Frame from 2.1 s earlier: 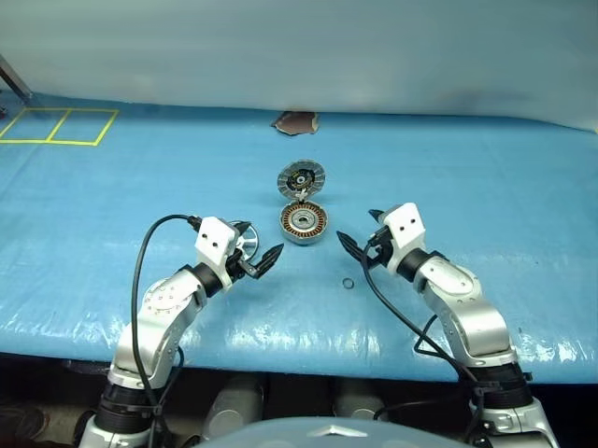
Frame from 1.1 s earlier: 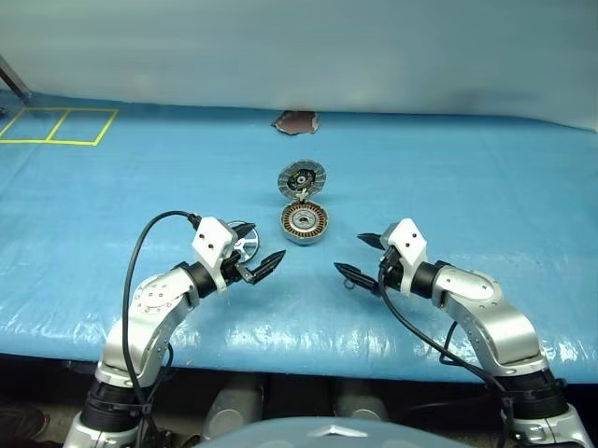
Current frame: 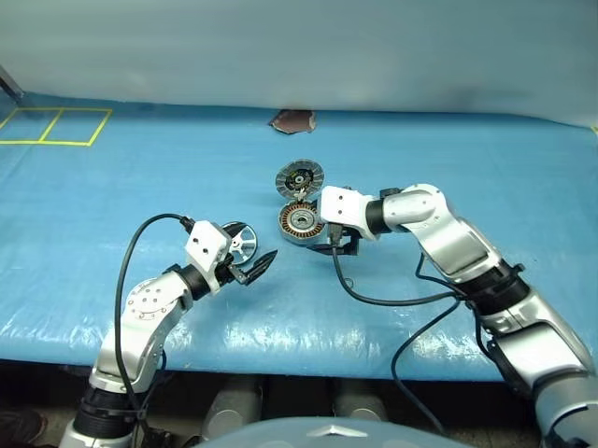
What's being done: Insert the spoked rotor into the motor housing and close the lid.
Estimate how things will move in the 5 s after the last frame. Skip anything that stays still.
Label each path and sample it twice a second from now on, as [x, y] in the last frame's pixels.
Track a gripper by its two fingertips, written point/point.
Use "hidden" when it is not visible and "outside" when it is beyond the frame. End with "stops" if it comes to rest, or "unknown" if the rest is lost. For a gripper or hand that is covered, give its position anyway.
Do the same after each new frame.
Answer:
motor housing with copper coils: [304, 222] [300, 223] [300, 223] [296, 231] [287, 256] [290, 262] [286, 268] stops
round metal lid: [301, 179] [297, 179] [297, 180] [296, 188] [291, 211] [296, 218] [285, 225] stops
left gripper: [247, 224]/[278, 250] [246, 227]/[277, 253] [246, 230]/[276, 256] [239, 236]/[270, 262] [232, 234]/[263, 261] [233, 231]/[263, 259] [235, 231]/[265, 260] [248, 246]/[275, 277] [272, 259]/[295, 297] [281, 266]/[301, 305] [280, 265]/[301, 304]
right gripper: [311, 203]/[306, 246] [301, 207]/[301, 255] [299, 209]/[300, 245] [297, 218]/[297, 252] [291, 246]/[290, 283] [293, 252]/[291, 291] [295, 250]/[289, 296] [312, 249]/[300, 280] [339, 264]/[320, 286] [349, 271]/[332, 290] [349, 275]/[338, 288]

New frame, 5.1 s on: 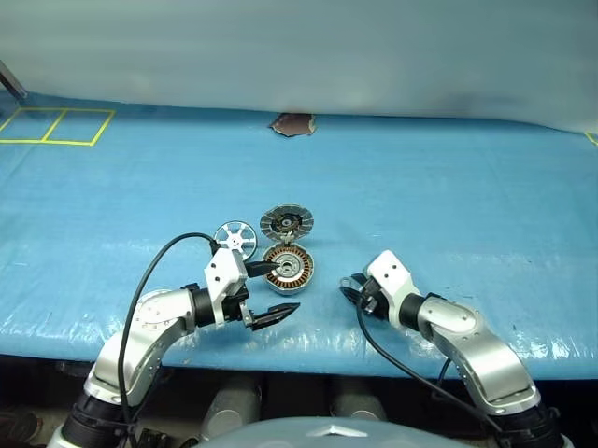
small metal ring: [345, 282] [326, 274] [302, 265] [289, 264] stops
left gripper: [280, 265]/[301, 303] [268, 262]/[290, 298] [254, 259]/[278, 292] [249, 259]/[273, 291] [245, 258]/[271, 289] [243, 258]/[269, 288] [242, 258]/[268, 288] [240, 258]/[266, 288] [239, 258]/[265, 289] [238, 258]/[264, 288] [236, 255]/[263, 283]
right gripper: [349, 276]/[339, 287] [329, 269]/[322, 280] [305, 259]/[298, 272] [292, 259]/[286, 270] [287, 259]/[283, 270] [287, 259]/[282, 271] [286, 255]/[280, 267] [284, 248]/[278, 262] [283, 255]/[279, 263] [283, 258]/[279, 265] [286, 253]/[282, 263]

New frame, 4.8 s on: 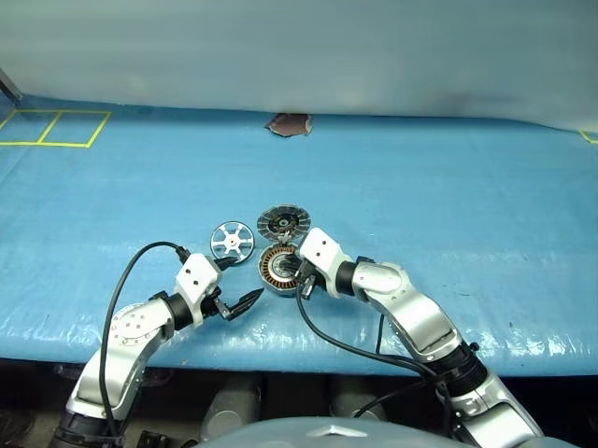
left gripper: [237, 258]/[264, 288] [234, 250]/[262, 275] [223, 235]/[252, 256] [221, 232]/[247, 249] [225, 232]/[251, 248] [222, 233]/[250, 249] [220, 236]/[249, 248] [222, 237]/[252, 243] [223, 236]/[251, 240] [223, 236]/[247, 238] [226, 235]/[243, 238]
right gripper: [284, 258]/[279, 266] [289, 247]/[285, 258] [298, 259]/[294, 267] [298, 260]/[294, 268] [297, 260]/[293, 267] [298, 259]/[294, 267] [298, 260]/[294, 268] [297, 263]/[292, 271] stops

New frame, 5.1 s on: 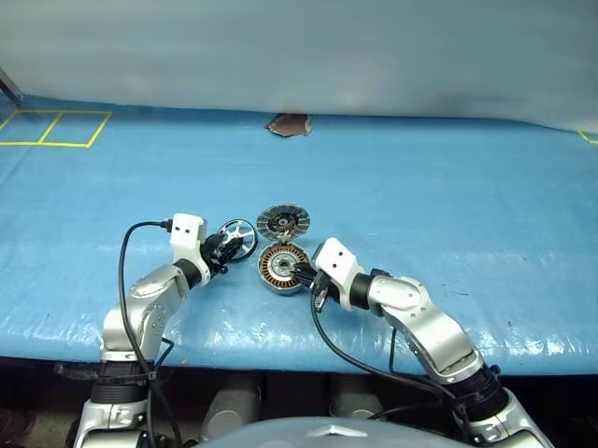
motor housing with copper coils: [283, 269] [283, 269] [290, 270] [299, 273] [298, 273] [296, 273] [299, 272] stops
round metal lid: [283, 222] [283, 222] [288, 224] stops
spoked rotor: [236, 240] [231, 239] [238, 247] [264, 262] [273, 263] [281, 264] [288, 263] [290, 259] [294, 253] [298, 258] [301, 261]
small metal ring: [284, 265] [283, 265] [289, 266] [300, 268] hidden hidden hidden hidden hidden hidden hidden
left gripper: [227, 234]/[243, 238] [222, 234]/[237, 239] [231, 242]/[243, 250] [257, 256]/[266, 267] [265, 255]/[274, 269] [273, 255]/[281, 270] [279, 254]/[287, 270] [282, 249]/[289, 266] [286, 244]/[293, 260] [290, 248]/[296, 266] [287, 248]/[295, 269]
right gripper: [295, 264]/[291, 273] [297, 263]/[292, 271] [301, 263]/[296, 270] [307, 266]/[302, 272] [314, 267]/[310, 273] [322, 268]/[318, 274] [324, 268]/[320, 275] [324, 269]/[320, 275] [325, 268]/[320, 275] [326, 269]/[321, 275] [329, 268]/[325, 275]

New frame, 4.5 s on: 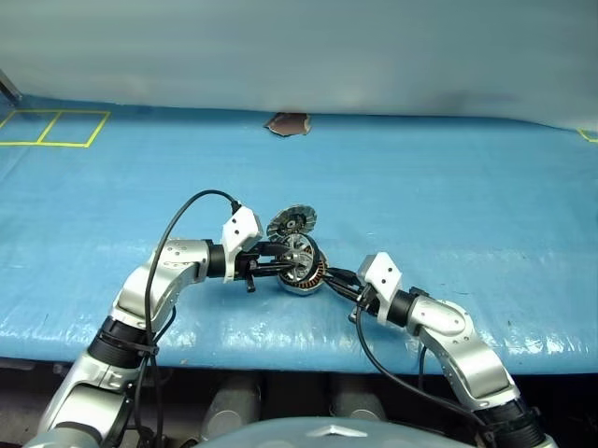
left gripper: [290, 248]/[296, 266] [287, 248]/[295, 269] [285, 247]/[294, 273] [276, 247]/[288, 271] [264, 245]/[279, 266] [249, 238]/[267, 255] [245, 232]/[264, 247] [245, 226]/[262, 238] [259, 215]/[271, 224] [273, 205]/[280, 211] [287, 204]/[290, 208]
right gripper: [326, 269]/[321, 275] [329, 268]/[325, 275] [332, 268]/[329, 275] [330, 263]/[326, 271] [324, 256]/[320, 265] [317, 253]/[311, 262] [311, 257]/[306, 266] [309, 261]/[304, 269] [320, 261]/[315, 269] [331, 262]/[327, 269] [340, 264]/[335, 270]

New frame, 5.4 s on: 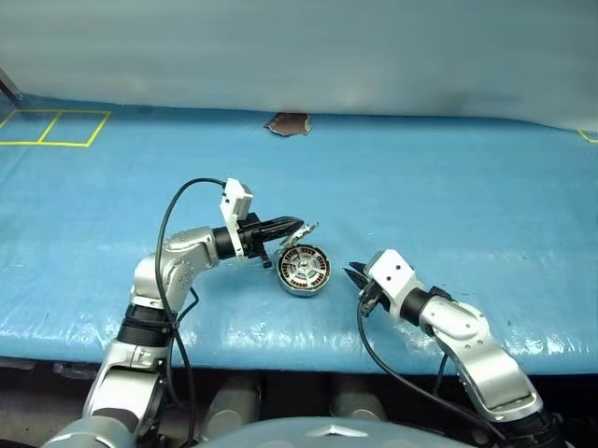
round metal lid: [298, 236] [305, 256] [306, 264] [306, 264] [305, 264] [305, 264] [305, 264] [303, 264] stops
left gripper: [301, 219]/[305, 223] [310, 245]/[314, 250] [306, 264]/[310, 268] [300, 259]/[304, 264] [265, 244]/[269, 246] [264, 246]/[268, 249] [263, 245]/[266, 248] [262, 249]/[265, 252] [262, 249]/[265, 252] [266, 252]/[270, 255] [272, 256]/[276, 258]
right gripper: [349, 263]/[343, 269] [361, 261]/[356, 267] [359, 252]/[354, 258] [334, 238]/[328, 243] [314, 245]/[299, 259] [313, 240]/[288, 271] [309, 245]/[289, 270] [307, 245]/[287, 268] [305, 245]/[283, 268] stops

